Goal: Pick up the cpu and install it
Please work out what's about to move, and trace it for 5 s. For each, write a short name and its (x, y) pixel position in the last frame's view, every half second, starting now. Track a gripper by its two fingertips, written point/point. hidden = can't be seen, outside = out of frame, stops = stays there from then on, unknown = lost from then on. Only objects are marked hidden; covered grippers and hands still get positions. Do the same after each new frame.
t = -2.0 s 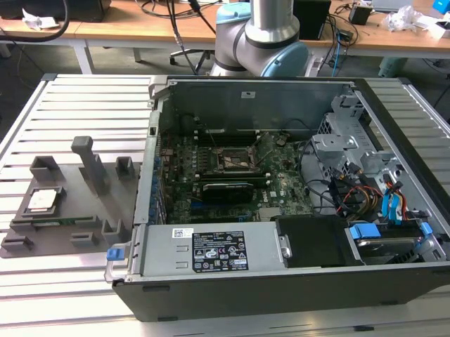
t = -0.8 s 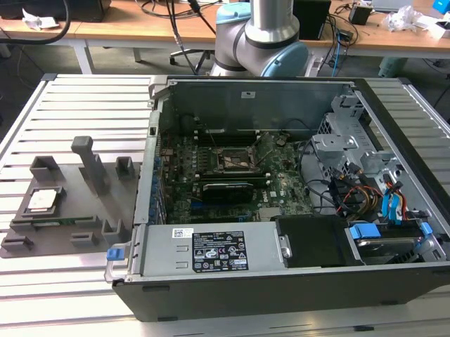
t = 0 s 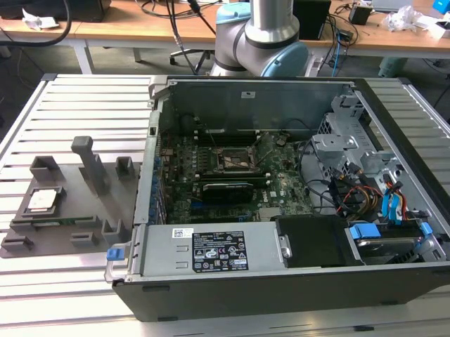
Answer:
gripper: (1, 131)/outside (2, 132)/outside (2, 133)/outside (3, 134)/outside (4, 135)/outside (4, 136)/outside (5, 137)/outside (6, 138)/outside stops

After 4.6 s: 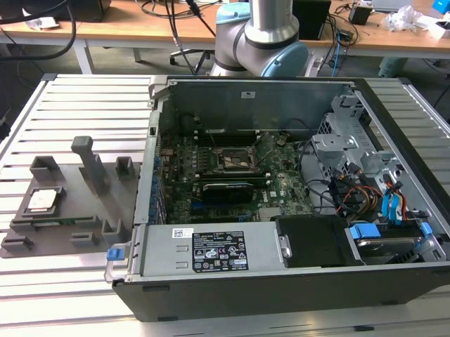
gripper: (7, 140)/outside (9, 143)/outside (12, 146)/outside (12, 147)/outside (13, 148)/outside (14, 149)/outside (15, 150)/outside (16, 153)/outside (16, 158)/outside (20, 159)/outside (24, 162)/outside

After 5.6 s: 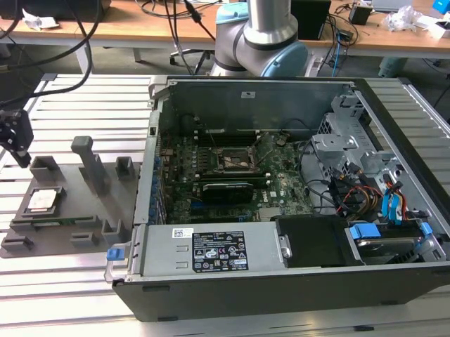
gripper: (28, 167)/outside (32, 171)/(1, 174) (34, 174)/(4, 177) (37, 178)/(7, 181) (39, 182)/(10, 184) (42, 185)/(13, 187) (45, 189)/(17, 192) (48, 192)/(20, 195) (56, 195)/(29, 198) (59, 198)/(31, 201) (58, 200)/(30, 203)

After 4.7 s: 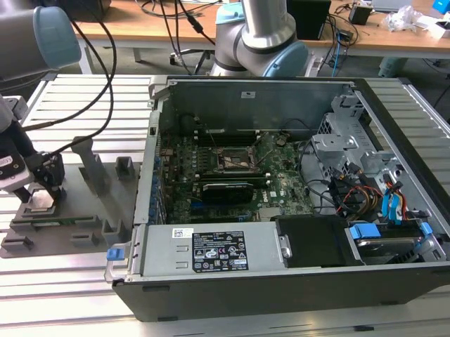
square silver CPU: (42, 201) (42, 201) (42, 201) (42, 201) (43, 201) (43, 201) (43, 201) (41, 199) (39, 197) (35, 192) (31, 187)
gripper: (59, 198)/(32, 201) (58, 201)/(30, 204) (59, 202)/(32, 205) (60, 202)/(33, 205) (60, 202)/(33, 205) (59, 203)/(35, 205) (59, 203)/(35, 205) (59, 202)/(34, 205) (56, 199)/(31, 201) (52, 194)/(27, 197) (49, 190)/(23, 193)

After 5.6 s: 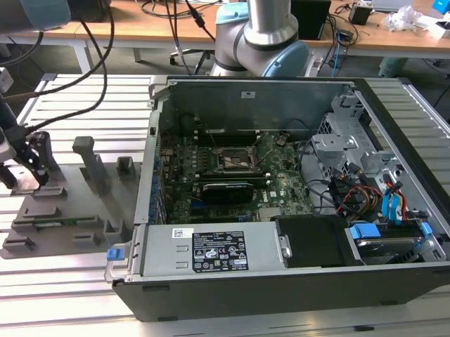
square silver CPU: (27, 182) (22, 177) (18, 172) (14, 167) (10, 161) (6, 154) (3, 148) (0, 142) hidden hidden hidden
gripper: (45, 184)/(18, 187) (42, 179)/(14, 182) (38, 174)/(10, 177) (35, 170)/(6, 172) (31, 164)/(1, 167) (26, 158)/outside (22, 152)/outside (18, 146)/outside (12, 138)/outside (5, 128)/outside (4, 121)/outside

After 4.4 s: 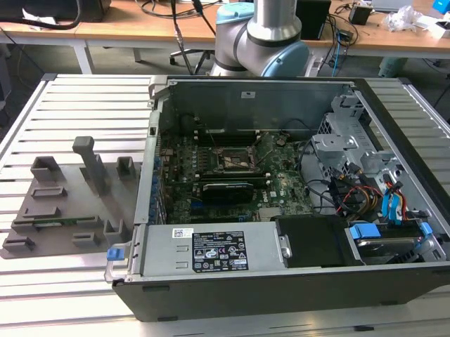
square silver CPU: hidden hidden hidden hidden hidden hidden (8, 111) (21, 111) (34, 111) (47, 112) (59, 112)
gripper: (6, 130)/outside (3, 123)/outside (4, 118)/outside (4, 117)/outside (4, 117)/outside (13, 116)/outside (31, 116)/outside (42, 116)/(8, 119) (57, 116)/(24, 119) (69, 116)/(36, 118) (80, 116)/(48, 118)

